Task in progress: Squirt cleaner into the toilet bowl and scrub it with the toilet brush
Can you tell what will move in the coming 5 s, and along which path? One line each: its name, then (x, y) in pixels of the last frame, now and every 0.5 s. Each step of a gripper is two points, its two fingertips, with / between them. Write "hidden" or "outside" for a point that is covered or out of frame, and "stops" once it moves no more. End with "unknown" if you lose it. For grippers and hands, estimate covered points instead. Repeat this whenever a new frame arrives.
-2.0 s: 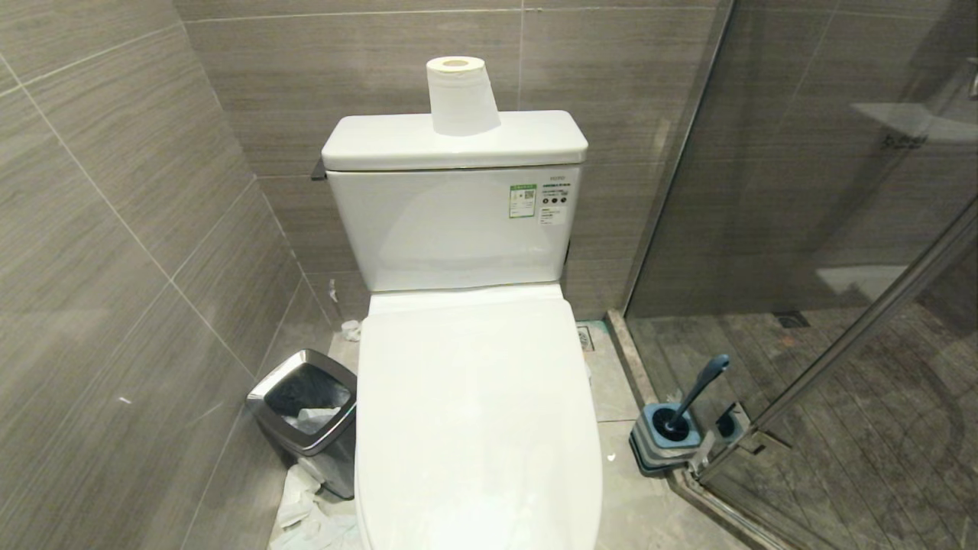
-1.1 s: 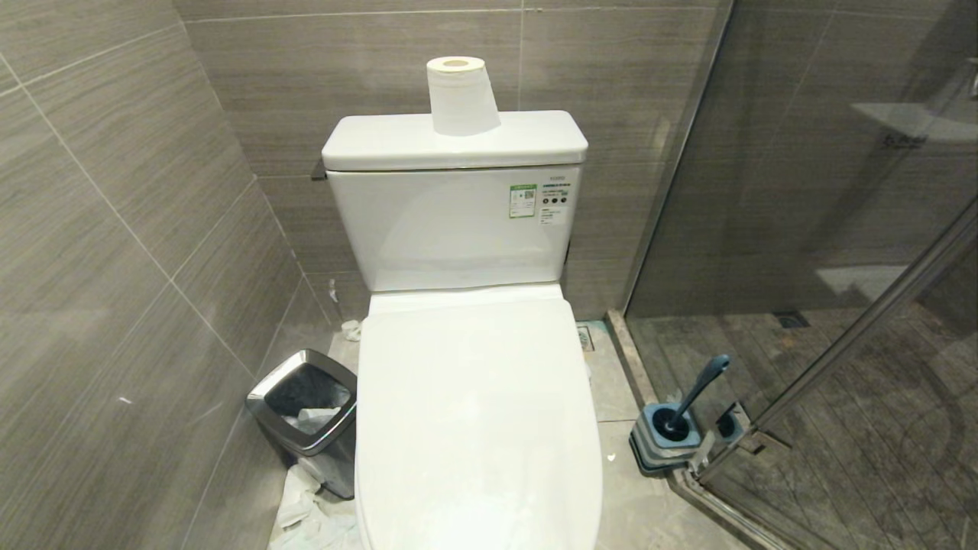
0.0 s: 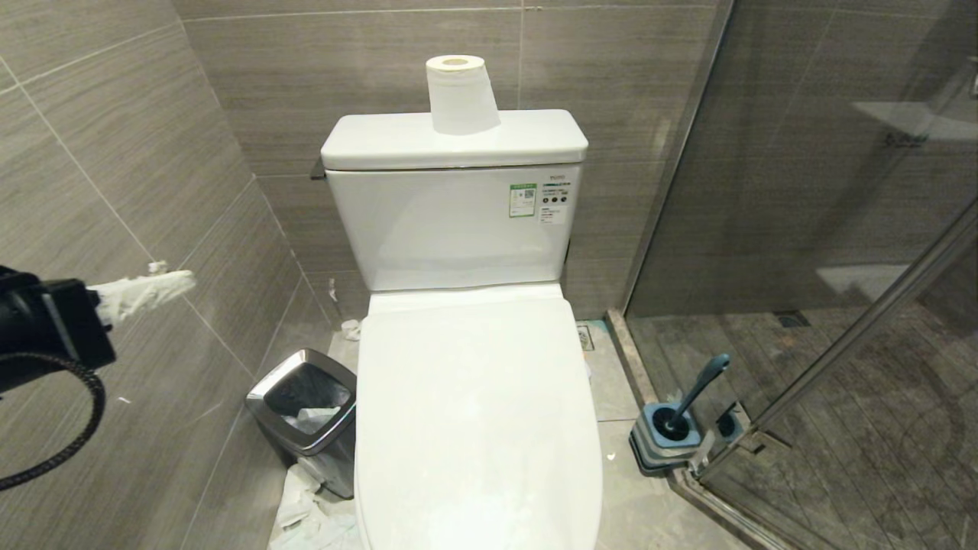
robot's left gripper: (186, 279)/(188, 279) (286, 292)/(287, 292) (285, 313)/(285, 312) (291, 347)/(296, 334) (297, 410)/(307, 394) (295, 426)/(307, 411) (299, 435)/(310, 422) (303, 464)/(310, 455) (324, 480)/(334, 472) (336, 490)/(349, 484) (344, 493)/(359, 488)

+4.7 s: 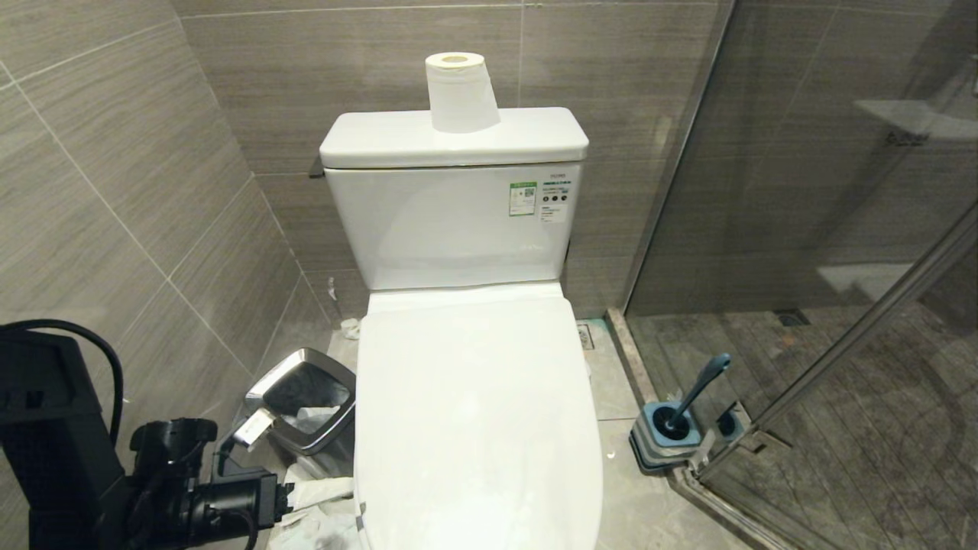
robot's left gripper: (340, 491)/(354, 486) (348, 494)/(363, 491) (352, 496)/(370, 495) (356, 499)/(378, 501) (358, 501)/(382, 504) (363, 505)/(388, 511) (366, 507)/(393, 514) (375, 501)/(396, 505) (381, 489)/(394, 491) (378, 478)/(388, 480) (378, 479)/(381, 488)

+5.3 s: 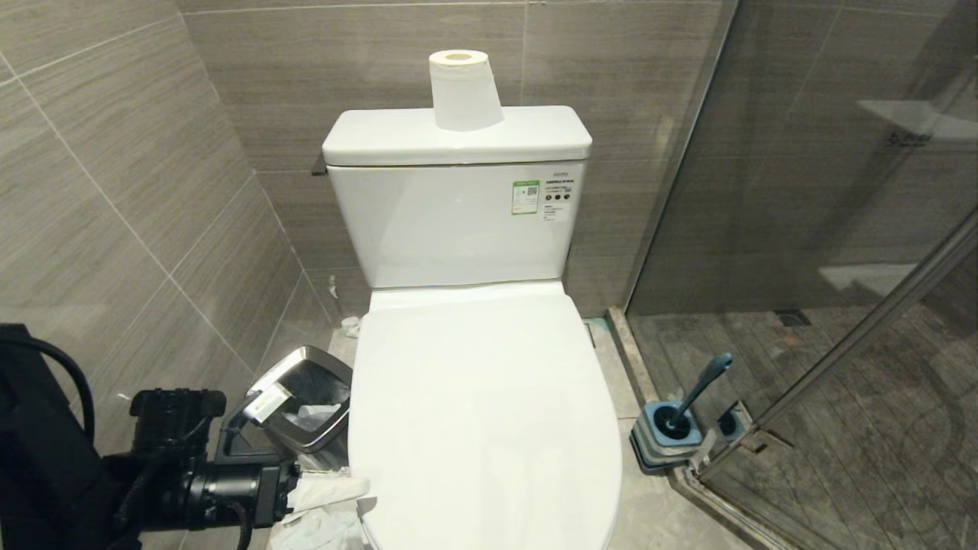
white toilet lid and seat: (483, 432) (479, 431) (477, 421) (475, 396) (475, 383) (474, 382) (470, 356) (467, 308) (466, 270) (466, 230) (461, 194)
robot's left gripper: (378, 477)/(379, 488) (388, 491)/(386, 509) (391, 466)/(387, 483) (391, 427)/(384, 435) (390, 412)/(382, 417) (394, 423)/(385, 405) (398, 395)/(382, 344) (397, 328)/(366, 256) (393, 272)/(346, 197) (402, 206)/(369, 140) (404, 171)/(384, 118)

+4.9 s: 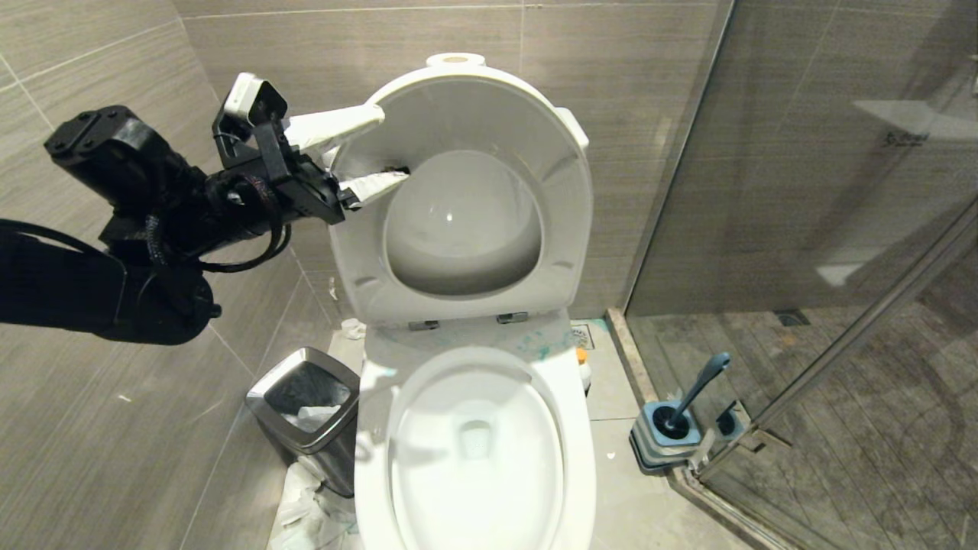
white toilet lid and seat: (462, 197) (459, 177) stops
robot's left gripper: (405, 173)/(384, 118) (397, 162)/(390, 98) (397, 172)/(395, 115) (396, 183)/(395, 129) (373, 154)/(350, 65) (302, 145)/(266, 15) (298, 314)/(326, 229) (226, 137)/(273, 130) (18, 14)/(20, 14) outside outside

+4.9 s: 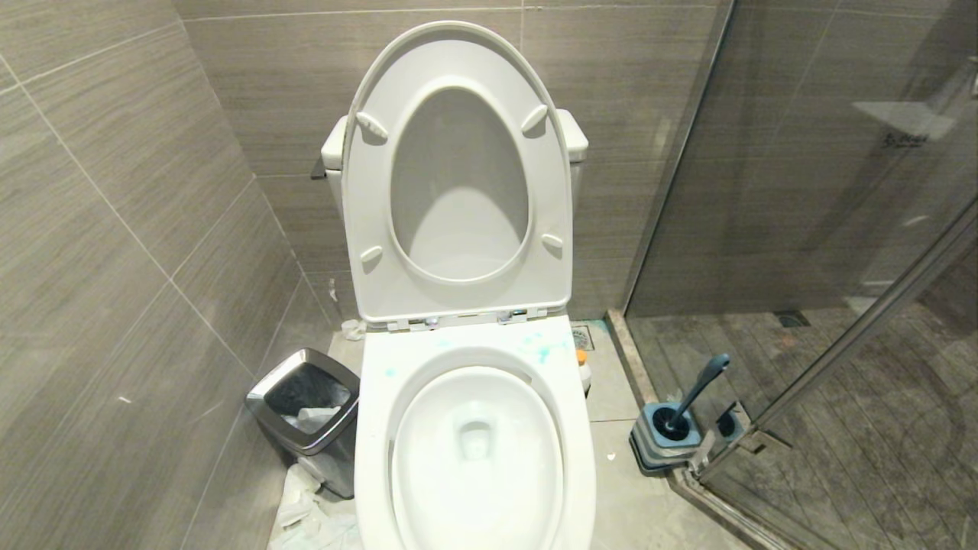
white toilet lid and seat: (458, 173) (458, 173) (458, 173) (458, 173) (458, 173) (457, 164) (452, 148) (447, 131) (441, 114) stops
robot's right gripper: outside outside outside outside outside outside outside (962, 515)/(964, 515) (828, 415)/(830, 415) (732, 386)/(733, 386) (728, 429)/(730, 429)

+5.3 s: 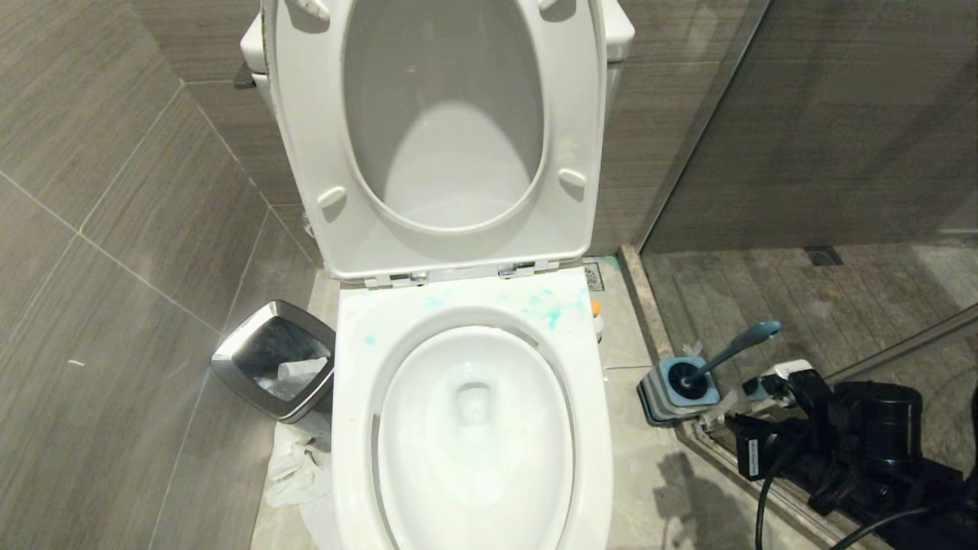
white toilet lid and seat: (440, 112) (440, 112) (440, 112) (440, 112) (440, 112) (440, 112) (440, 112) (440, 112) (440, 112) (440, 112) (432, 90)
robot's right gripper: (729, 422)/(736, 420) (687, 399)/(728, 388) (666, 386)/(715, 374) (648, 369)/(697, 355) (636, 361)/(684, 345) (625, 348)/(669, 333) (615, 345)/(655, 320) (623, 349)/(662, 324) (631, 355)/(674, 332) (634, 359)/(679, 337) (630, 363)/(674, 341)

